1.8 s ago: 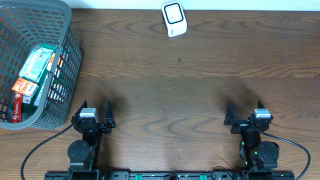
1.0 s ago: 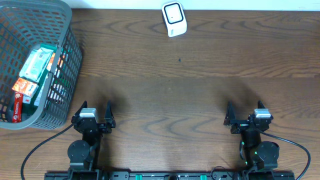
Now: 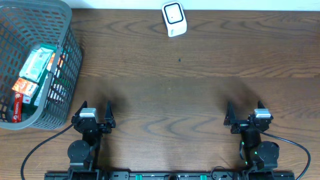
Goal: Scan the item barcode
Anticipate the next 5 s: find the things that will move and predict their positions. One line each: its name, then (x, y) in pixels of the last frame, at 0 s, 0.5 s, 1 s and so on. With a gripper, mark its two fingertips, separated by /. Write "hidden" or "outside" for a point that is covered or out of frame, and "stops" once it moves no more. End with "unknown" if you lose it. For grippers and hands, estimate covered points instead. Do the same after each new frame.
robot's left gripper: (88, 102)/(109, 102) (88, 102)/(109, 102) (88, 102)/(109, 102) (88, 102)/(109, 102) (89, 102)/(111, 102) (89, 106)/(111, 108) (71, 85)/(105, 84) (45, 61)/(81, 52) outside/(24, 58) (11, 86)/(38, 70) (21, 85)/(47, 72)

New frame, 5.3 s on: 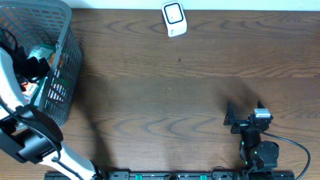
jar with green lid: (58, 89) (58, 89) (57, 91) (55, 92) (55, 91) (31, 70) (22, 54) (97, 71) (165, 86) (192, 92) (197, 91)
robot's left gripper: (29, 89)/(53, 77) (44, 91)/(63, 82) (48, 94)/(67, 85) (50, 96)/(68, 86) (53, 94)/(66, 87) (21, 70)/(38, 63) outside/(23, 46) (100, 77)/(118, 75) (166, 79)/(183, 82) (191, 87)/(206, 91) (188, 90)/(203, 91)

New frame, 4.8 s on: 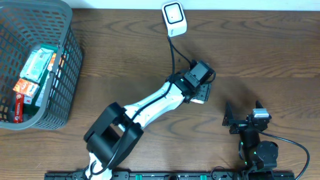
robot's left gripper: (191, 88)/(206, 91) (185, 90)/(205, 91) (184, 88)/(206, 92) (182, 77)/(205, 84) (116, 42)/(147, 44) outside/(19, 38) (12, 63)/(36, 51) (38, 64)/(56, 57) (41, 64)/(58, 56) (15, 47)/(41, 33) (32, 51)/(53, 36)

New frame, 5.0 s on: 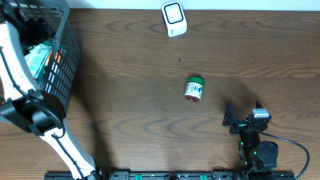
small orange and white packet: (53, 59) (53, 59) (53, 59) (53, 59) (53, 59) (55, 63) (57, 69) stops
small orange and white packet: hidden (24, 82) (24, 82) (24, 82) (24, 82) (27, 88) (30, 96) (30, 96) hidden (30, 96) (30, 96)
grey plastic basket: (34, 59) (34, 59) (34, 59) (34, 59) (35, 60) (36, 65) (38, 70) stops
flat green and white pouch: (38, 76) (38, 76) (38, 76) (38, 76) (38, 76) (41, 81) (44, 87) stops
robot's left gripper: (32, 51)/(53, 36) (47, 61)/(67, 48) (46, 62)/(67, 49) (33, 53)/(35, 52) (30, 88)/(31, 87) (40, 120)/(41, 119) (15, 110)/(23, 101) (10, 53)/(24, 41) (31, 59)/(47, 47) (47, 64)/(65, 54) (53, 74)/(70, 65)

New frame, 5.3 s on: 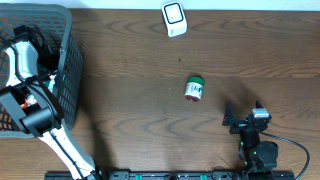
small orange and white packet: (55, 70) hidden hidden hidden hidden (170, 100) stops
robot's left gripper: (53, 78)/(70, 70) (60, 73)/(63, 72) (23, 51)/(28, 48) (91, 67)/(98, 66) (161, 96)/(166, 97) (164, 103)/(180, 107) (162, 93)/(182, 99) (87, 54)/(115, 51) (1, 85)/(23, 65) (20, 99)/(35, 81) (30, 102)/(44, 87)

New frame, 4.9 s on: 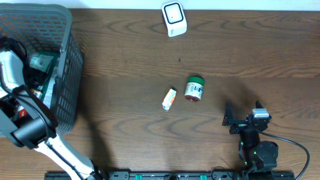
small orange and white packet: (30, 96) hidden hidden hidden (65, 82) (64, 82) (63, 82) (63, 82) (63, 82) (59, 81) (59, 81)
robot's left gripper: (28, 101)/(42, 86) (37, 91)/(43, 85) (33, 67)/(42, 62) (36, 69)/(51, 65) (35, 71)/(55, 66) (46, 73)/(67, 71) (34, 74)/(56, 71) (39, 73)/(61, 72) (32, 72)/(54, 70) (28, 76)/(49, 71) (33, 74)/(39, 73)

